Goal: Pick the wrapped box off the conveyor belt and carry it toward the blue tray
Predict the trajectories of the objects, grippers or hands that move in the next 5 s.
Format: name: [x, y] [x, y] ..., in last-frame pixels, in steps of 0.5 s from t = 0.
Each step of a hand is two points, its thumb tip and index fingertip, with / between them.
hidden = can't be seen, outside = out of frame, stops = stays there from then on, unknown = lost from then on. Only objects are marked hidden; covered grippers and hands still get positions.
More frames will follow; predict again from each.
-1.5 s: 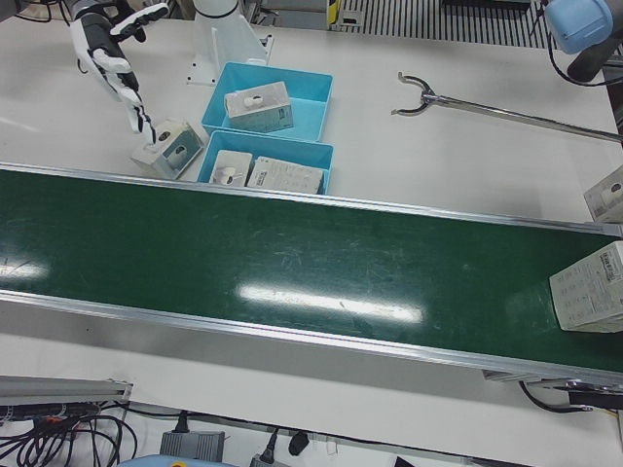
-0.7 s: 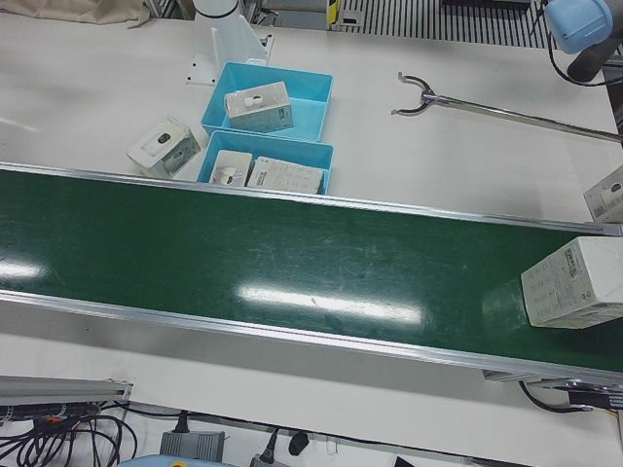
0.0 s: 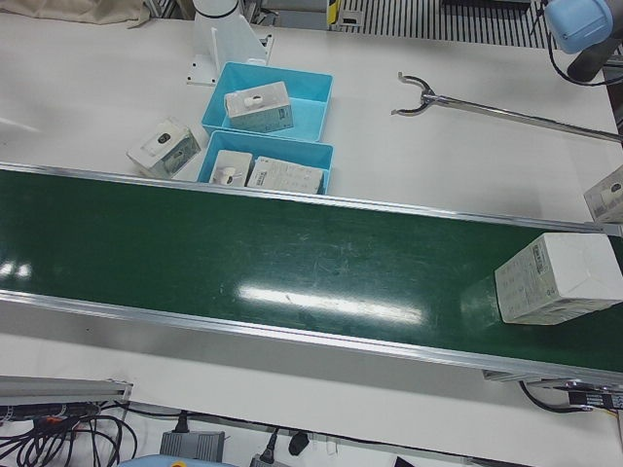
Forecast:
large white wrapped box: [555, 278] [535, 276] [515, 273] [494, 271] [473, 268] [451, 266] [430, 263] [409, 261] [388, 259] [369, 256] [348, 254]

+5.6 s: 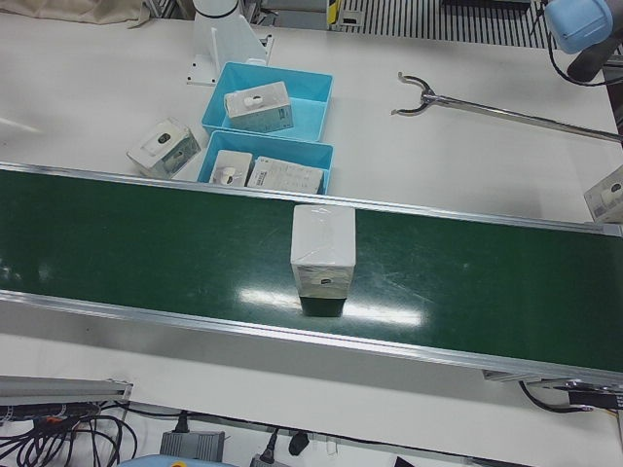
large white wrapped box: [323, 251] [303, 249] [282, 247] [262, 245] [241, 242] [224, 240] [207, 237] [188, 235] [169, 233] [150, 231] [131, 228]

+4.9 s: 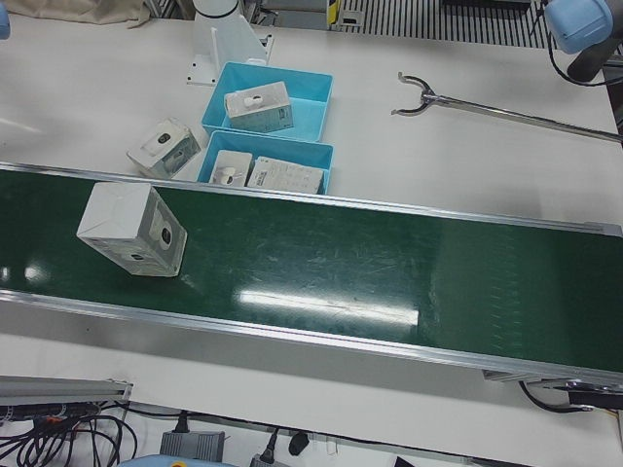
large white wrapped box: [134, 229] [116, 227] [98, 225] [80, 223] [63, 220] [46, 218] [31, 216] [21, 215] [13, 216] [8, 213] [7, 204]

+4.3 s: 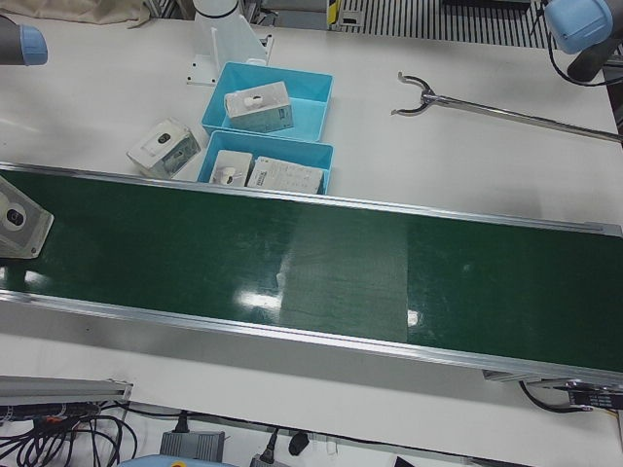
large white wrapped box: [8, 216] [7, 208] [6, 199] [6, 191] [31, 135] [56, 80] [121, 63] [157, 69] [184, 80] [200, 87] [201, 92]
wrapped box with camera picture: hidden hidden hidden hidden hidden hidden [619, 301] [613, 297] [605, 293] [595, 290] [580, 286]
five-fingered robot hand: outside outside outside outside outside [58, 10]/[71, 88] [128, 11]/[138, 81] [165, 22]/[176, 89] [190, 34]/[203, 99] [207, 44]/[219, 110] [210, 48]/[218, 119]

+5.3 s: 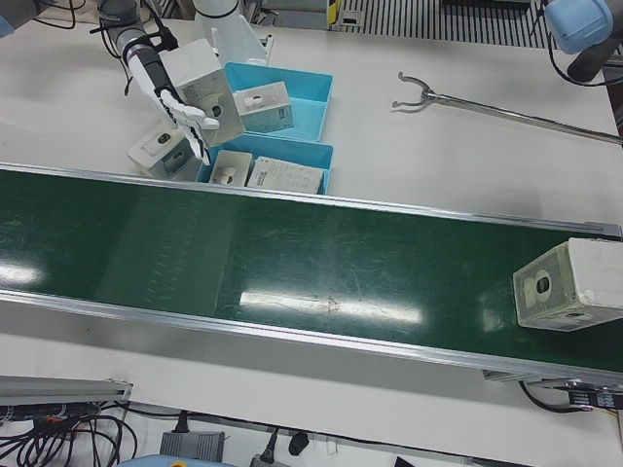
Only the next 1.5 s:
large white wrapped box: [201, 94] [210, 102] [218, 111] [227, 119]
wrapped box with camera picture: [571, 284] [553, 282] [534, 280] [516, 277]
five-fingered robot hand: [211, 51]/[217, 125] [206, 38]/[211, 123] [200, 25]/[204, 122] [195, 12]/[198, 121]

